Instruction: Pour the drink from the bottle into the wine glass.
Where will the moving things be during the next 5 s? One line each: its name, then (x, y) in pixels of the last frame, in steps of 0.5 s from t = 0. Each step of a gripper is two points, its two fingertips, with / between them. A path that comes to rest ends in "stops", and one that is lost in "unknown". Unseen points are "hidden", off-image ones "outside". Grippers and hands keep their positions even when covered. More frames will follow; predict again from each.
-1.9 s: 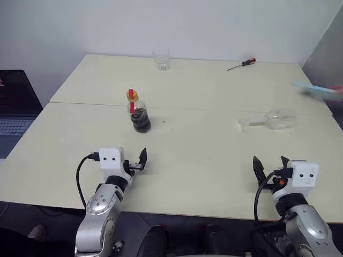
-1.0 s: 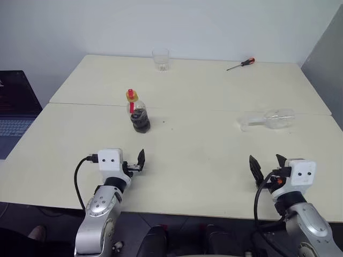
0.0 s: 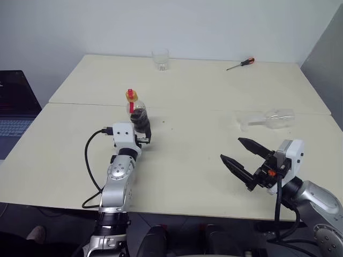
left gripper: (120, 125)/(149, 123) (123, 118)/(151, 116) (126, 111)/(154, 110) (127, 110)/(152, 109) (128, 109)/(149, 108) (129, 109)/(147, 108) (127, 108)/(150, 107) (126, 107)/(150, 106) (126, 107)/(150, 105) (129, 106)/(147, 104) (129, 106)/(146, 104)
right gripper: (220, 155)/(238, 138) (219, 152)/(236, 135) (217, 149)/(235, 133) (217, 149)/(235, 132) (218, 148)/(236, 132) (218, 146)/(236, 131) stops

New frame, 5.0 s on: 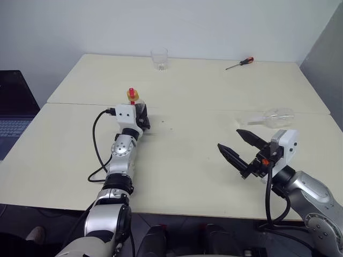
plastic bottle of dark drink: (138, 113) (137, 112) (166, 122) (173, 123) (181, 124) (186, 125) (187, 134) (189, 148) (187, 146) (182, 128) (186, 123)
yellow bottle cap with red tape: (132, 94) (131, 94) (165, 101) (174, 101) (184, 101) (189, 101) (190, 110) (191, 122) (188, 121) (182, 104) (186, 98)
left gripper: (129, 106)/(146, 104) (128, 105)/(145, 103) (164, 111)/(177, 118) (175, 113)/(186, 121) (185, 115)/(194, 124) (192, 117)/(199, 126) (195, 126)/(202, 136) (199, 139)/(206, 151) (197, 137)/(204, 148) (188, 119)/(197, 128) (191, 114)/(200, 122)
right gripper: (218, 143)/(236, 130) (218, 143)/(236, 129) (200, 116)/(218, 100) (191, 109)/(205, 97) (182, 103)/(191, 95) (177, 99)/(183, 93) (178, 114)/(180, 103) (178, 135)/(177, 117) (181, 135)/(181, 109) (178, 108)/(191, 88) (170, 96)/(188, 80)

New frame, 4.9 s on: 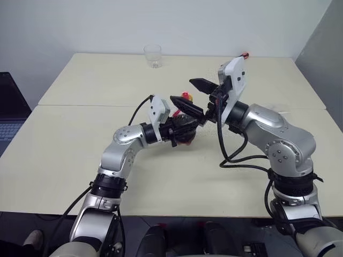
plastic bottle of dark drink: (185, 123) (186, 120) (186, 120) (188, 135) (187, 142) (185, 137) (186, 123) (187, 118) stops
yellow bottle cap with red tape: (186, 99) (186, 97) (187, 97) (188, 110) (187, 118) (185, 113) (185, 99) (187, 94) stops
left gripper: (191, 114)/(200, 123) (192, 112)/(201, 122) (193, 112)/(202, 122) (197, 126)/(204, 137) (197, 133)/(203, 144) (195, 128)/(202, 139) (193, 114)/(202, 123) (193, 109)/(202, 118) stops
right gripper: (170, 97)/(189, 80) (172, 92)/(184, 81) (175, 92)/(181, 84) (175, 108)/(177, 98) (181, 119)/(179, 101) (191, 123)/(191, 99) (184, 106)/(193, 84) (168, 93)/(185, 75) (169, 94)/(187, 76) (179, 98)/(197, 79) (188, 102)/(206, 82)

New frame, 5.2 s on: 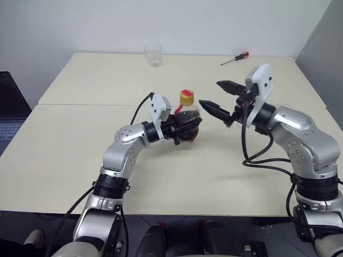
plastic bottle of dark drink: (187, 119) (187, 119) (188, 119) (188, 119) (188, 119) (188, 119) (188, 119) (188, 119) (188, 120) (187, 123) (182, 125)
yellow bottle cap with red tape: (186, 96) (187, 96) (188, 96) (188, 96) (188, 96) (188, 95) (188, 95) (188, 95) (190, 92) (195, 84) (214, 91)
left gripper: (193, 111)/(202, 119) (193, 111)/(202, 120) (193, 111)/(203, 120) (194, 111)/(204, 120) (194, 112)/(204, 120) (194, 112)/(203, 120) (194, 112)/(204, 120) (194, 112)/(204, 120) (194, 113)/(203, 121) (192, 114)/(202, 123) (186, 116)/(197, 125)
right gripper: (199, 101)/(217, 82) (188, 108)/(205, 88) (180, 111)/(195, 90) (178, 100)/(196, 81) (186, 97)/(204, 78) (199, 102)/(216, 84) (197, 104)/(213, 88) (180, 101)/(195, 85) (182, 94)/(194, 82) (188, 85)/(194, 78) (206, 91)/(213, 84)

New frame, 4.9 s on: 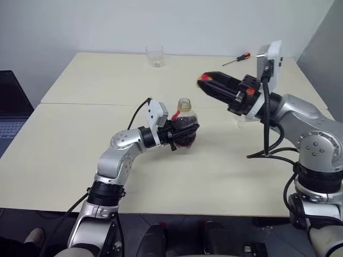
plastic bottle of dark drink: (185, 125) (171, 126) (180, 132) (180, 132) (145, 119) (115, 110) (106, 108) (105, 110) stops
yellow bottle cap with red tape: (205, 81) (250, 132) (252, 146) (253, 150) (252, 151) hidden hidden hidden hidden hidden (253, 152)
left gripper: (190, 116)/(199, 125) (173, 117)/(186, 124) (185, 122)/(195, 131) (186, 123)/(196, 132) (141, 109)/(156, 113) (105, 103)/(123, 103) (96, 101)/(113, 100) (86, 104)/(113, 104) (103, 115)/(129, 118) (140, 122)/(160, 135) (170, 129)/(186, 148)
right gripper: (197, 81)/(204, 73) (242, 130)/(251, 126) (245, 142)/(255, 141) (239, 145)/(263, 143) (220, 142)/(240, 128) (194, 134)/(211, 115) (190, 134)/(206, 115) (192, 133)/(208, 114) (205, 131)/(223, 119) (223, 122)/(241, 122) (240, 114)/(256, 125)

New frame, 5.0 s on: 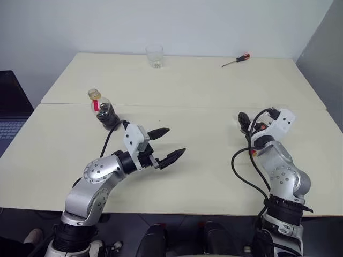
clear wine glass: (264, 116) (263, 116) (260, 114) (256, 111) (257, 111) (238, 105) (205, 96) (172, 86) (172, 96) (184, 114) (181, 113)
left gripper: (170, 129)/(186, 148) (170, 128)/(186, 147) (170, 128)/(186, 146) (170, 126)/(187, 145) (170, 128)/(186, 146) (155, 133)/(173, 150) (131, 141)/(153, 155) (107, 149)/(133, 160) (105, 148)/(132, 158) (108, 145)/(136, 155) (105, 144)/(132, 154)
right gripper: (240, 114)/(256, 125) (245, 112)/(254, 127) (249, 108)/(254, 125) (243, 104)/(248, 123) (243, 105)/(247, 120) (227, 108)/(231, 113) (198, 106)/(204, 109) (170, 104)/(178, 104) (168, 115)/(177, 112) (171, 126)/(188, 122) (187, 147)/(201, 133)

